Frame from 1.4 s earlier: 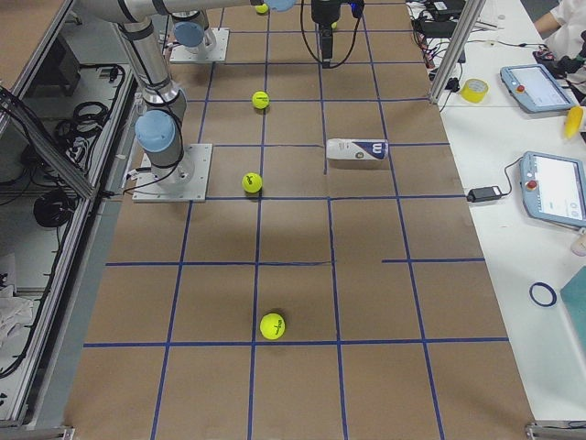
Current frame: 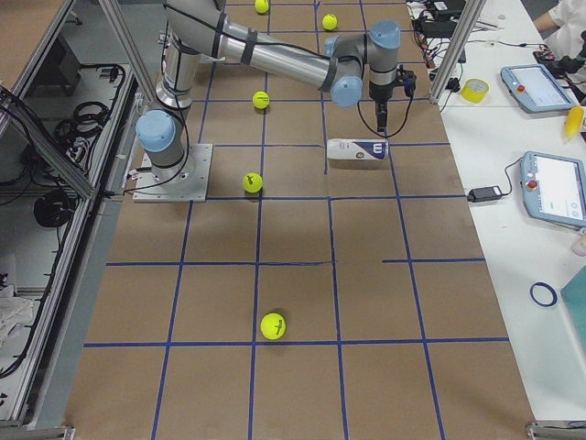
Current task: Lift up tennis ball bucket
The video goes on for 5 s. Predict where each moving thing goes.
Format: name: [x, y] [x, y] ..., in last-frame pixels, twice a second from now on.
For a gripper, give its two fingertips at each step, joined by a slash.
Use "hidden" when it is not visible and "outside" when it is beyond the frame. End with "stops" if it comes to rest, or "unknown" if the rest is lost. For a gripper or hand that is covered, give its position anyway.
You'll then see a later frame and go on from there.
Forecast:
white and blue tennis ball can: [357, 150] [357, 150] [357, 150] [352, 139] [343, 116] [333, 93] [335, 91] [337, 89] [337, 87] [332, 84] [332, 84]
left gripper: [382, 134]/[381, 124] [383, 144]/[381, 133] [383, 154]/[382, 141] [379, 144]/[375, 132] [369, 115]/[363, 105] [359, 86]/[350, 78] [353, 80]/[342, 75] [348, 75]/[335, 73] [343, 70]/[329, 70] [341, 69]/[326, 68] [349, 68]/[335, 66]

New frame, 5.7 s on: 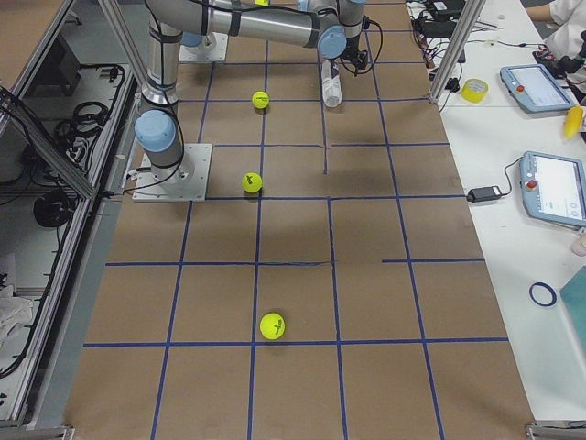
white and blue tennis ball can: [331, 83] [331, 83] [331, 83] [331, 83] [331, 83] [331, 83] [331, 83] [331, 83] [332, 82] [336, 74] [344, 54]
left gripper: [361, 68]/[346, 62] [349, 63]/[339, 58] [337, 58]/[331, 53] [328, 58]/[325, 52] [321, 62]/[320, 55] [316, 65]/[316, 58] [313, 67]/[313, 61] stops
right gripper: outside outside [317, 40]/[320, 37] [321, 39]/[325, 35] [330, 36]/[333, 33] [333, 40]/[336, 37] [332, 49]/[337, 47] [331, 58]/[337, 56] [331, 59]/[336, 58] [333, 52]/[341, 51] [340, 32]/[352, 32]

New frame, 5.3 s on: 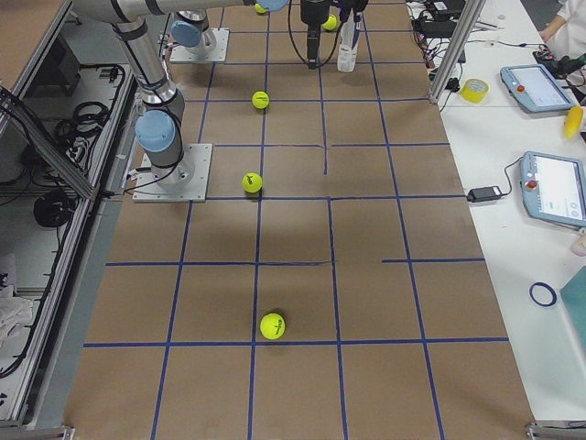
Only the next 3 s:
white and blue tennis ball can: [349, 44] [349, 49] [348, 53] stops
left gripper: [312, 69]/[312, 62] [312, 69]/[312, 62] [312, 69]/[312, 62] [312, 68]/[312, 62] [313, 65]/[313, 59] [319, 63]/[319, 57] [327, 62]/[327, 56]

